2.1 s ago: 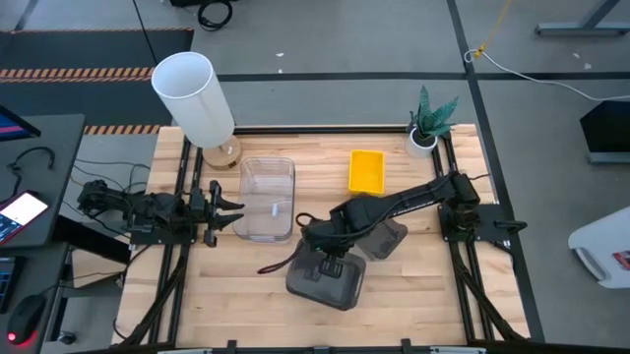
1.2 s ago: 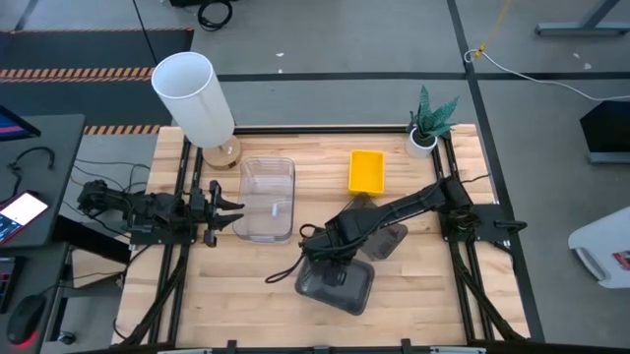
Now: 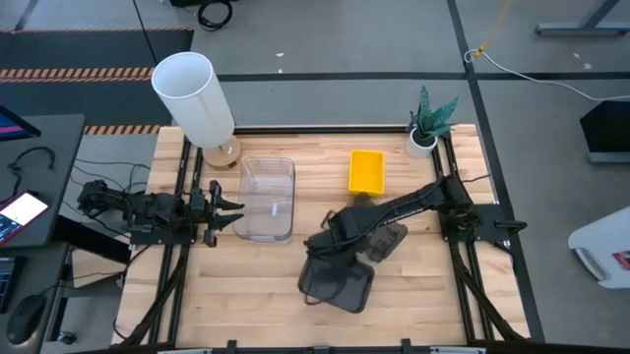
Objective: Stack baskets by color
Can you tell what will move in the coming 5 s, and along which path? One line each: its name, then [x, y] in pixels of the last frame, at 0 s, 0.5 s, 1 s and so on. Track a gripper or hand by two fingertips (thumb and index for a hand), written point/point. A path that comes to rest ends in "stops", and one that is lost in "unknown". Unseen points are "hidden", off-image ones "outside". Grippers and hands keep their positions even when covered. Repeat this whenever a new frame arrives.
dark gray translucent basket: [337, 280] [337, 280] [337, 280] [337, 280] [337, 280] [336, 278] [333, 278] [329, 281] [326, 283] [323, 286] [322, 287]
smoky translucent basket: [372, 227] [372, 227] [372, 227] [372, 227] [372, 227] [377, 231] [385, 241] [384, 248] [376, 251] [367, 254] [342, 260]
robot's right gripper: [357, 239]/[353, 237] [365, 227]/[361, 228] [365, 238]/[358, 239] [369, 245]/[358, 248] [367, 246]/[355, 248] [363, 248]/[356, 248] [364, 247]/[363, 247] [371, 247]/[371, 247] [380, 241]/[380, 241] [374, 233]/[374, 232] [358, 242]/[358, 242]

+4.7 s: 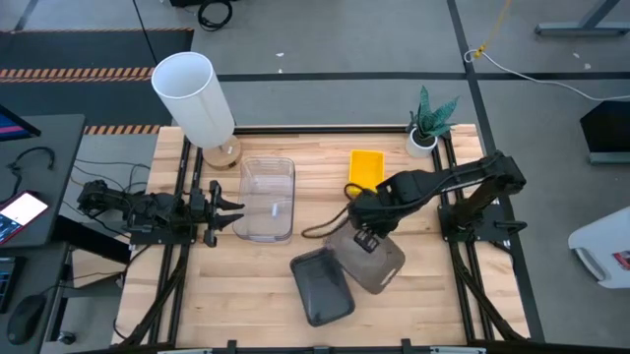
dark gray translucent basket: [322, 287] [322, 287] [322, 287] [329, 287] [339, 287] [345, 287] stops
smoky translucent basket: [364, 256] [328, 264] [318, 274] [327, 280] [338, 284] [345, 286] stops
robot's right gripper: [376, 232]/[376, 231] [343, 247]/[343, 247] [338, 269]/[338, 269] [357, 278]/[357, 278] [366, 279]/[368, 278] [364, 272]/[369, 269] [360, 235]/[361, 234] [372, 201]/[372, 201] [381, 192]/[382, 192] [389, 186]/[389, 186] [393, 183]/[393, 183]

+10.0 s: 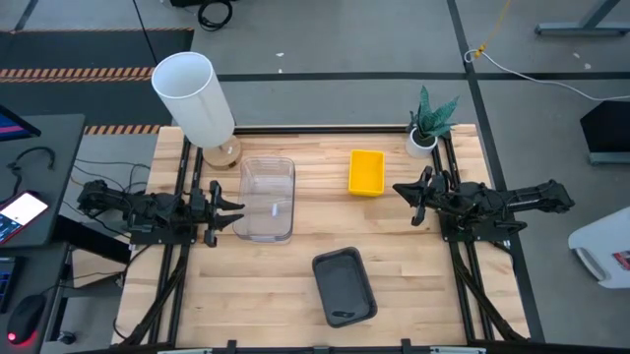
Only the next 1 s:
human hand: outside [0, 340]/[13, 317] [2, 321]/[26, 293]

